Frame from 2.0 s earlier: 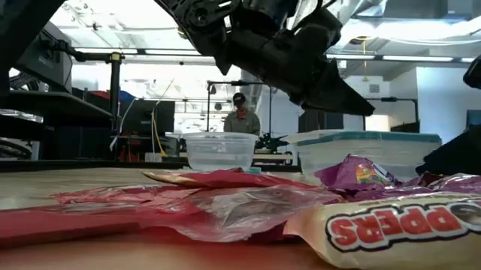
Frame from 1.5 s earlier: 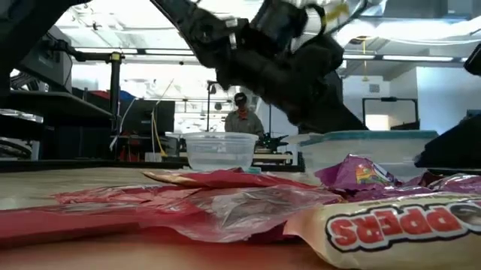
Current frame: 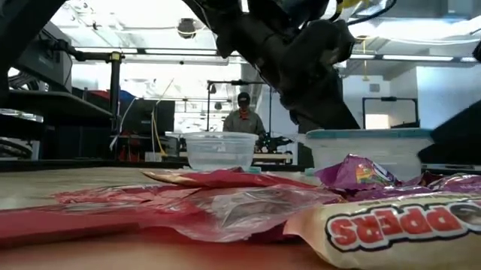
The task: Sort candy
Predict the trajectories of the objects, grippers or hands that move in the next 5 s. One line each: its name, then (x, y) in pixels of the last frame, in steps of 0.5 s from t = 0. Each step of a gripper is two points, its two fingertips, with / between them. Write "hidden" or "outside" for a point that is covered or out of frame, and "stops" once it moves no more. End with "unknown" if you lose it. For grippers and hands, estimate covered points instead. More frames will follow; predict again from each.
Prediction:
teal-rimmed clear lid: (370, 134) (365, 133) (365, 133) (359, 133) (358, 131) (361, 130) (365, 131) (367, 132) (342, 129) (325, 130) (350, 134)
clear rectangular plastic container: (371, 158) (365, 158) (367, 158) (359, 159) (359, 159) (363, 159) (366, 159) (366, 159) (344, 158) (326, 159) (350, 160)
left gripper: (359, 136)/(352, 138) (371, 125)/(353, 135) (375, 128)/(358, 135) (393, 130)/(376, 135) (402, 127)/(383, 133) (405, 125)/(385, 133) (397, 120)/(378, 132) (388, 114)/(369, 130) (319, 90)/(312, 91) (287, 120)/(280, 121) (309, 124)/(306, 123)
right gripper: (431, 135)/(417, 155) outside (422, 142)/(413, 168) (426, 133)/(421, 153) (446, 144)/(435, 164) outside outside (443, 52)/(455, 82) (376, 76)/(379, 85) (362, 119)/(366, 124) (385, 110)/(389, 113)

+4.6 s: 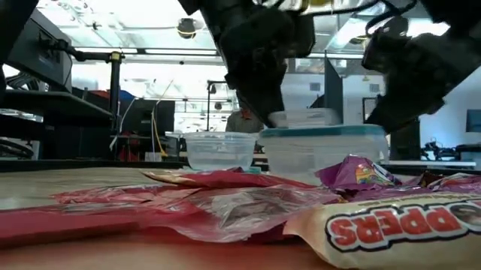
teal-rimmed clear lid: (322, 130) (349, 134) (344, 135) (340, 135) (340, 135) (341, 136) (345, 136) (348, 138) (334, 135) (302, 131) (314, 130)
clear rectangular plastic container: (323, 159) (349, 160) (345, 160) (341, 160) (340, 160) (340, 160) (345, 160) (348, 160) (334, 159) (304, 157) (316, 157)
left gripper: (283, 129)/(276, 130) (311, 119)/(310, 116) (321, 113)/(325, 108) (328, 128)/(332, 123) (330, 127)/(334, 121) (335, 127)/(340, 122) (358, 138)/(362, 134) (359, 140)/(364, 136) (331, 132)/(336, 129) (283, 115)/(289, 112) (284, 131)/(292, 128)
right gripper: (363, 127)/(368, 133) (403, 103)/(407, 107) (439, 106)/(442, 117) (413, 142)/(413, 163) (411, 148)/(409, 167) (407, 153)/(405, 171) (393, 159)/(395, 168) (407, 87)/(385, 114) (422, 26)/(395, 58) (355, 116)/(359, 120) (371, 124)/(376, 130)

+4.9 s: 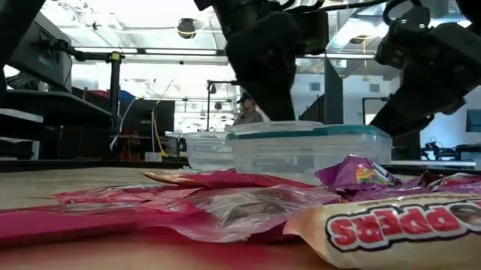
teal-rimmed clear lid: (308, 131) (339, 128) (358, 125) (363, 125) (367, 128) stops
clear rectangular plastic container: (310, 157) (340, 157) (358, 157) (363, 157) (367, 157) stops
left gripper: (287, 136)/(295, 133) (273, 111)/(279, 108) (258, 116)/(263, 113) (256, 139)/(262, 136) (274, 122)/(279, 118) (288, 106)/(294, 102) (311, 88)/(319, 81) (317, 89)/(325, 82) (319, 96)/(326, 89) (320, 102)/(327, 95) (294, 127)/(301, 122)
right gripper: (365, 129)/(370, 135) (395, 106)/(400, 112) (416, 105)/(422, 110) (427, 117)/(436, 123) (451, 101)/(457, 107) outside outside outside outside (458, 103)/(463, 108) (430, 108)/(437, 114)

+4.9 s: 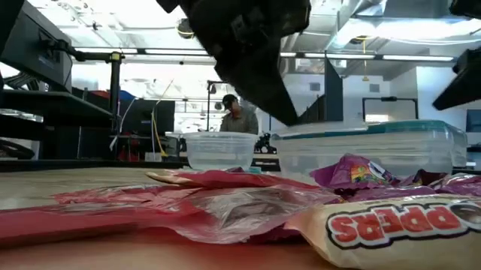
teal-rimmed clear lid: (368, 129) (368, 128) (379, 130) (383, 131) (378, 132) (371, 134) (368, 134) (363, 134) (363, 134) (361, 129) (366, 133)
clear rectangular plastic container: (368, 157) (368, 157) (377, 158) (381, 158) (376, 158) (370, 158) (368, 158) stops
left gripper: (292, 127)/(298, 121) (304, 129)/(310, 124) (315, 104)/(322, 98) (321, 92)/(327, 86) (334, 116)/(340, 111) (342, 112)/(347, 107) (342, 90)/(347, 84) (356, 126)/(361, 121) (374, 134)/(378, 130) (379, 129)/(382, 124) (371, 130)/(375, 124)
right gripper: (432, 104)/(438, 110) (422, 122)/(431, 129) (427, 123)/(435, 130) (429, 124)/(436, 130) (426, 126)/(433, 132) outside (442, 133)/(431, 160) (422, 147)/(424, 168) (409, 150)/(408, 171) (407, 134)/(400, 159) (419, 61)/(454, 97)

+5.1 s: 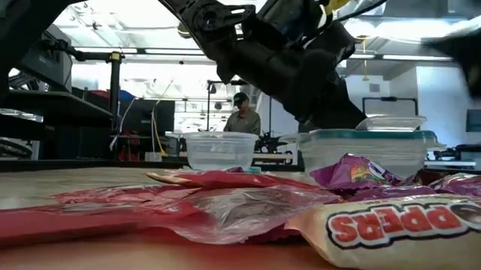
teal-rimmed clear lid: (367, 134) (339, 131) (339, 131) (364, 115) (396, 95) (428, 75) hidden hidden hidden hidden hidden
clear rectangular plastic container: (365, 158) (338, 158) (337, 158) (335, 158) (334, 158) (332, 158) (332, 158) (332, 158) (332, 158) (332, 158) (390, 147)
left gripper: (369, 130)/(374, 124) (361, 73)/(367, 66) (264, 34)/(270, 29) (239, 32)/(245, 27) (232, 39)/(239, 35) (225, 46)/(232, 42) (236, 45)/(242, 40) (250, 41)/(257, 37) (236, 56)/(242, 52) (198, 63)/(205, 61) (189, 65)/(196, 63)
right gripper: (422, 43)/(467, 83) (401, 73)/(428, 90) (329, 104)/(329, 129) (353, 98)/(352, 130) (402, 84)/(406, 122) (450, 70)/(459, 114) (453, 87)/(461, 114) (443, 111)/(449, 115) (388, 105)/(394, 112) (371, 141)/(383, 142) (380, 128)/(388, 128)

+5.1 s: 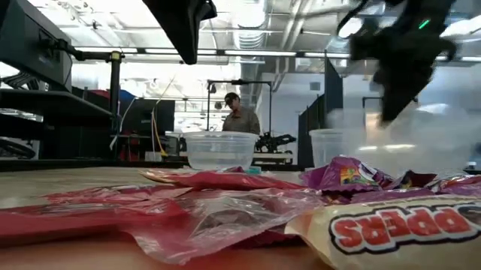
clear rectangular plastic container: (404, 144) (470, 148) (474, 154) stops
left gripper: (189, 65)/(196, 63) (198, 62)/(205, 60) (218, 60)/(224, 57) (225, 61)/(231, 57) (226, 62)/(232, 59) (226, 63)/(232, 60) (219, 61)/(225, 57) (207, 59)/(214, 55) (206, 59)/(215, 53) (199, 43)/(208, 38) (208, 64)/(216, 58)
right gripper: (383, 123)/(389, 122) (464, 130)/(472, 130) (431, 92)/(436, 94) (392, 84)/(397, 87) (359, 85)/(365, 89) (359, 77)/(365, 82) (365, 73)/(371, 78) (375, 96)/(381, 102) (395, 146)/(406, 149) (413, 160)/(422, 167) (408, 160)/(417, 167)

